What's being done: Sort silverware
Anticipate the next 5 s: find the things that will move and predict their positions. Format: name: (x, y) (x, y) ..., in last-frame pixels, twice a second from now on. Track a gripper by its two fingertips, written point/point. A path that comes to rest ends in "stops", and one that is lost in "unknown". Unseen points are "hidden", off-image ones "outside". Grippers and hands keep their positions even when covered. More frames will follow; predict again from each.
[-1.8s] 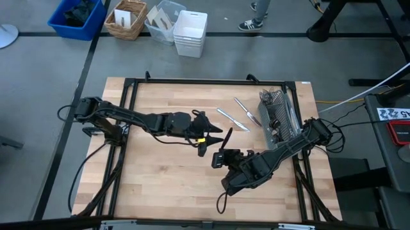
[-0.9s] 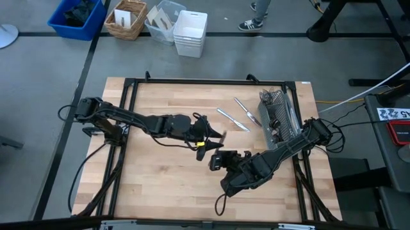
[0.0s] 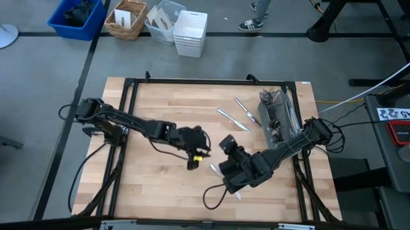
silver table knife: (225, 181) (225, 181) (225, 181) (220, 174) (215, 165) (213, 158) (213, 156) (213, 156) (213, 155) (218, 155) (221, 157)
robot's left gripper: (211, 150)/(211, 155) (223, 169)/(222, 174) (221, 173)/(220, 178) (213, 166)/(212, 170) (206, 161)/(206, 163) (204, 153)/(204, 155) (204, 154)/(204, 157) (205, 153)/(205, 157) (205, 154)/(205, 155) (211, 154)/(211, 155) (215, 155)/(215, 155)
robot's right gripper: (223, 142)/(223, 142) (239, 135)/(239, 135) (251, 125)/(251, 124) (252, 123)/(252, 123) (258, 114)/(259, 113) (272, 110)/(273, 109) (247, 138)/(247, 137) (245, 142)/(245, 142) (243, 142)/(243, 141) (243, 144)/(243, 140) (243, 153)/(243, 148)

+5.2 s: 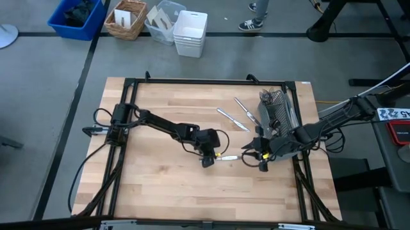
silver table knife: (221, 158) (221, 158) (220, 158) (215, 156) (200, 158) (193, 159) (193, 160) (193, 160) (196, 160) (200, 160) (209, 160)
robot's left gripper: (216, 157)/(216, 157) (223, 154)/(223, 160) (220, 155)/(220, 161) (206, 157)/(206, 159) (190, 159)/(191, 161) (185, 160)/(186, 163) (187, 160)/(187, 162) (187, 160)/(188, 162) (190, 159)/(191, 160) (194, 159)/(194, 161) (203, 161)/(203, 162)

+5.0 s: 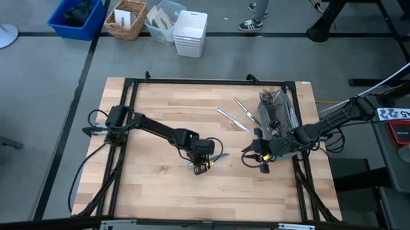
silver table knife: (209, 160) (220, 164) (223, 165) (225, 166) stops
robot's left gripper: (203, 161)/(203, 162) (213, 166)/(213, 167) (217, 167)/(217, 168) (219, 169)/(219, 170) stops
robot's right gripper: (242, 156)/(242, 152) (244, 160)/(242, 155) (244, 162)/(243, 157) (245, 162)/(243, 157) (245, 162)/(243, 157) (245, 160)/(243, 156) (244, 160)/(243, 156) (242, 160)/(241, 159) stops

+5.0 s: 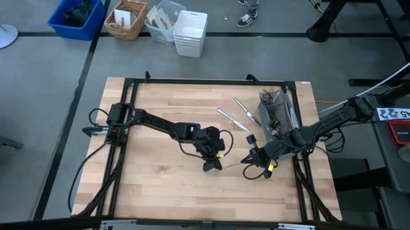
silver table knife: (228, 166) (228, 166) (228, 166) (229, 166) (229, 166) (229, 166) (231, 169) (234, 181) (236, 185) (235, 184) (233, 181)
robot's left gripper: (222, 168)/(222, 169) (221, 169)/(221, 170) (224, 167)/(224, 169) (231, 162)/(231, 164) (234, 160)/(234, 165) (237, 158)/(237, 166) (239, 156)/(240, 164) (239, 159)/(239, 167) (229, 170)/(228, 177) (223, 181)/(222, 188) (218, 170)/(218, 176)

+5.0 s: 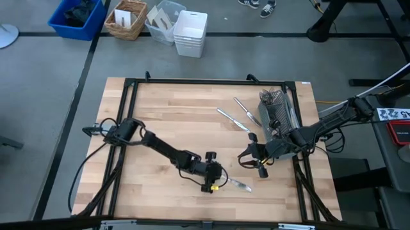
silver table knife: (233, 181) (228, 173) (227, 167) (228, 165) (229, 163) (229, 164) (229, 165) (230, 163) (232, 152) (234, 140) (234, 134)
robot's left gripper: (218, 170)/(218, 176) (211, 162)/(211, 167) (212, 162)/(212, 164) (217, 162)/(217, 164) (216, 163)/(216, 166) (215, 164)/(216, 166) (215, 166)/(215, 169) (217, 166)/(217, 168) (212, 155)/(212, 158) (203, 139)/(203, 142) (217, 130)/(218, 133)
robot's right gripper: (239, 164)/(238, 157) (239, 171)/(237, 165) (238, 173)/(237, 166) (238, 173)/(237, 167) (240, 172)/(238, 166) (238, 166)/(237, 160) (238, 164)/(237, 161) (237, 164)/(237, 163) (237, 161)/(237, 160) (247, 139)/(247, 139) (251, 131)/(251, 131)

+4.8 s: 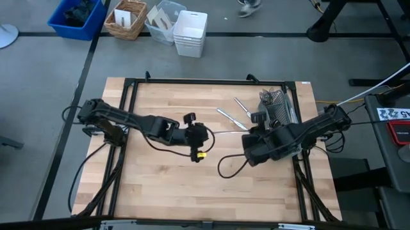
robot's left gripper: (206, 134)/(207, 137) (230, 135)/(230, 139) (244, 141)/(244, 145) (246, 144)/(247, 148) (246, 144)/(246, 144) (246, 142)/(246, 142) (244, 140)/(244, 140) (242, 139)/(242, 139) (231, 138)/(231, 138) (229, 140)/(229, 140) (221, 144)/(221, 144)
robot's right gripper: (250, 130)/(250, 130) (253, 136)/(253, 136) (255, 144)/(255, 144) (250, 145)/(250, 145) (249, 146)/(249, 145) (248, 147)/(247, 143) (251, 134)/(251, 131) (250, 133)/(250, 132) (250, 132)/(250, 132) (244, 129)/(244, 129) (249, 125)/(249, 124)

